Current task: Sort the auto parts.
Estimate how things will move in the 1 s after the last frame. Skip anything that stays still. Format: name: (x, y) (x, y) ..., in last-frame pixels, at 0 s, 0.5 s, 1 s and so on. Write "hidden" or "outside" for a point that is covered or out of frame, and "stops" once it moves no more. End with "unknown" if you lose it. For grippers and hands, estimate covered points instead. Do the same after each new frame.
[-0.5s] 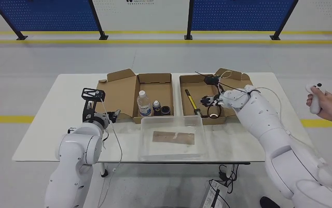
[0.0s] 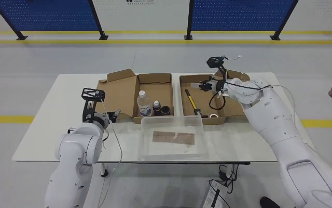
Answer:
small gray auto part: (197, 85) (208, 105) (213, 112)
robot's right gripper: (201, 83) (212, 101) (218, 110)

